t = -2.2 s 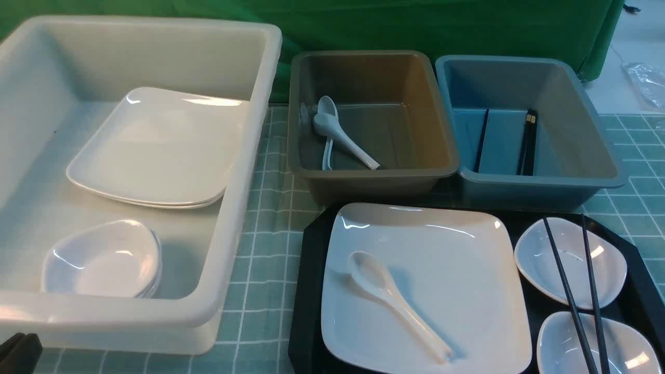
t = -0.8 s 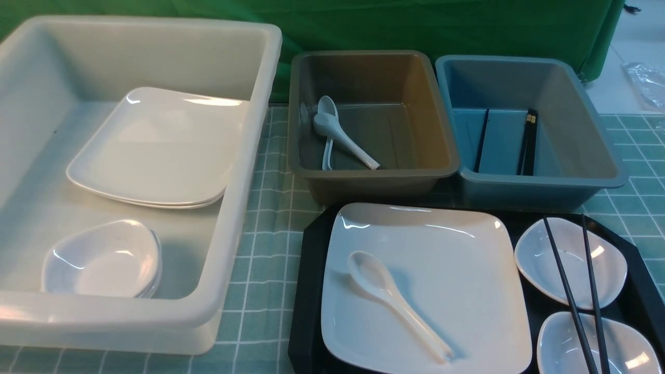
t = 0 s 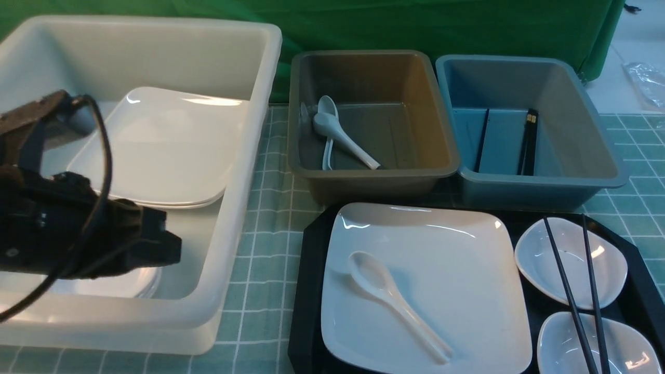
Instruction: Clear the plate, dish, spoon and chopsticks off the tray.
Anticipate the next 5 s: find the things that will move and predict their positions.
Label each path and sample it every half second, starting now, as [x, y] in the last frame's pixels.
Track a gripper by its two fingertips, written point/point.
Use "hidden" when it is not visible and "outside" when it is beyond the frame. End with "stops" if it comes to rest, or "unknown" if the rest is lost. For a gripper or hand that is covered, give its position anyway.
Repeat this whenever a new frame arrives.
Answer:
black chopstick: [572, 301] [572, 301] [572, 301] [574, 301] [585, 221] [592, 99] [513, 108] [500, 137] [506, 139] stops
black chopstick: [595, 300] [595, 300] [595, 300] [595, 300] [590, 220] [595, 99] [519, 109] [499, 129] [497, 138] [496, 145] [496, 145]
robot's left gripper: [176, 249]/[177, 249] [242, 313]/[242, 313] [243, 300]/[243, 300] [243, 299]/[244, 299] [243, 300]/[244, 300] [246, 300]/[247, 301] [249, 315]/[250, 315] [254, 316]/[255, 317] [379, 335]/[380, 335] [379, 323]/[409, 330] [386, 314]/[438, 319]
robot's right gripper: outside [632, 268]/[659, 271] [549, 264]/[604, 268] [552, 272]/[580, 274] [561, 266]/[565, 266] [578, 65]/[582, 66] [521, 51]/[534, 54] [567, 76]/[572, 76] outside outside outside

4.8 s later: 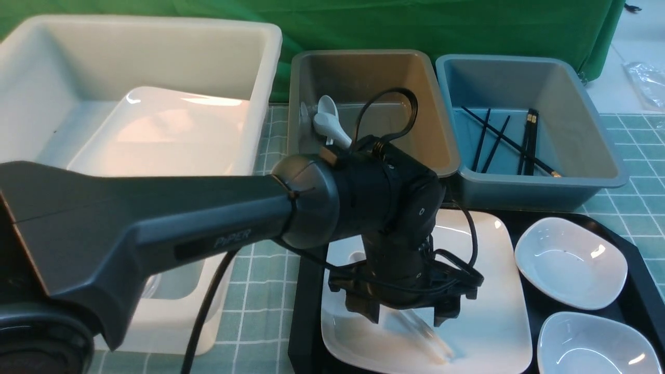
white soup spoon: [395, 300] [395, 300] [395, 303] [377, 205] [356, 91] [390, 123] [400, 130] stops
small white dish: [598, 355] [598, 355] [598, 355] [598, 355] [598, 355] [598, 355] [598, 355] [598, 355] [565, 283] [519, 185] [346, 105]
robot's left gripper: [384, 315]/[436, 319] [383, 315]/[430, 311] [399, 313]/[405, 313] [410, 221]/[416, 223] [369, 76]/[374, 76] [331, 115]/[359, 114] [284, 171]/[284, 171] [207, 238]/[208, 238] [165, 218]/[166, 218] [91, 209]/[92, 209] outside
robot's right gripper: outside outside outside outside outside outside [630, 340]/[655, 328] outside outside [584, 262]/[589, 259] [335, 80]/[340, 76]

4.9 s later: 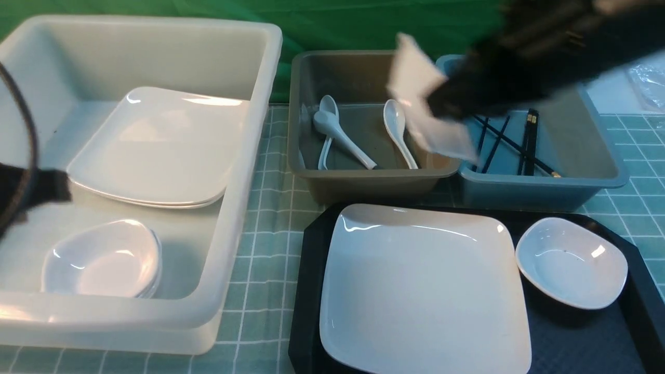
small white dish: [431, 101] [110, 116] [87, 241] [91, 260] stops
small white dish: [570, 263] [570, 263] [570, 263] [570, 263] [570, 263] [570, 263] [577, 266] [579, 243] [444, 113] [222, 190] [90, 245]
robot's left gripper: [13, 208]/[14, 208] outside outside outside [34, 158]/[35, 158] [183, 230]/[184, 231] [190, 238]/[190, 238] [180, 238]/[181, 239] [63, 194]/[64, 194] outside outside
robot's right gripper: [420, 100]/[425, 96] [100, 136]/[105, 131] [71, 259]/[76, 252] [56, 273]/[87, 233] [336, 53]/[338, 51] [611, 267]/[623, 261] [545, 311]/[575, 294] [566, 263]/[571, 260] [397, 71]/[402, 67] [96, 190]/[101, 185] [65, 259]/[75, 246]

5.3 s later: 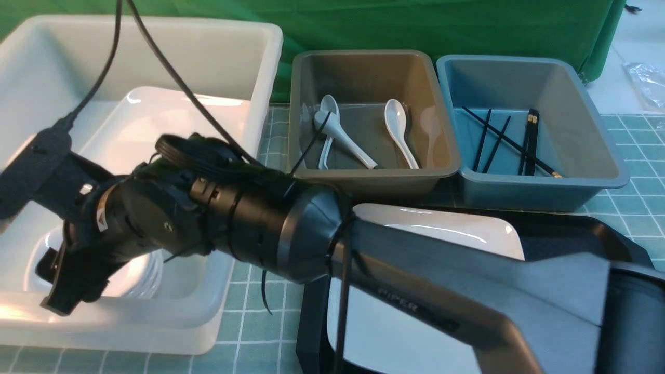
white square plate: [432, 291] [432, 291] [432, 291] [438, 295] [473, 299] [516, 298] [521, 298] [533, 296] [544, 295] [498, 281] [454, 279]
robot's left gripper: outside [55, 159]/[57, 158] [283, 292]/[284, 293] [310, 317]/[311, 317] [327, 316]/[332, 318] [388, 327]/[412, 335] [402, 341]/[450, 354] [430, 338]/[446, 341] [434, 314]/[441, 316] [402, 265]/[404, 267] [388, 194]/[390, 195]
robot's right gripper: [58, 273]/[92, 224] [335, 100]/[337, 98] [590, 215]/[595, 214] [514, 298]/[553, 303] [571, 302]/[580, 302] [600, 325]/[647, 332] outside outside outside stops

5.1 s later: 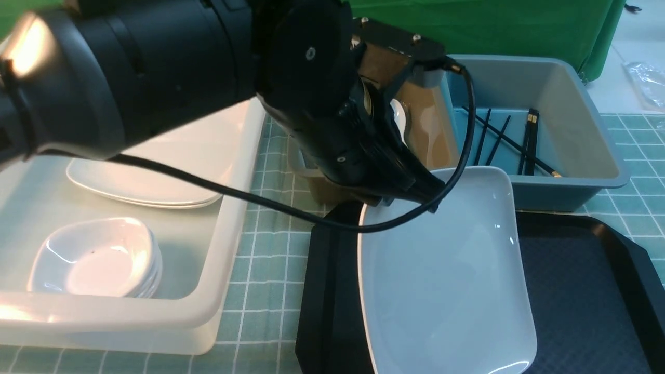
white square plate: [445, 278] [433, 266] [414, 247] [394, 220] [375, 159] [314, 92] [186, 67] [134, 76] [162, 123] [164, 140] [164, 141]
robot's left gripper: [387, 192]/[388, 193] [383, 172]/[384, 173] [379, 141]/[381, 142] [375, 94]/[377, 95] [353, 69]/[355, 70] outside outside [56, 39]/[58, 38] [73, 127]/[80, 125] [34, 122]/[75, 113] outside

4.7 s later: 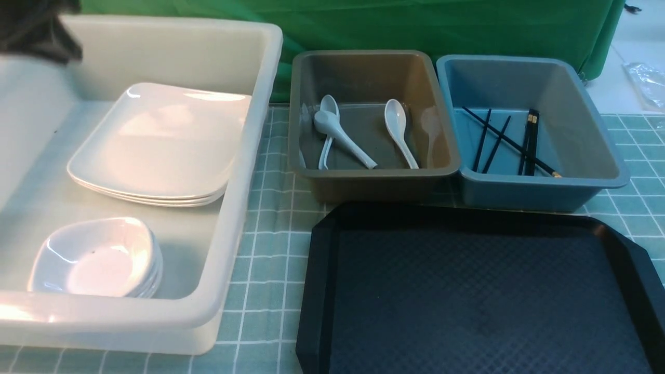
robot's left gripper: [80, 49]/[87, 48] outside [20, 243]/[20, 244] [4, 256]/[5, 256] outside/[1, 273] [11, 330]/[13, 330] [18, 337]/[19, 337] stops

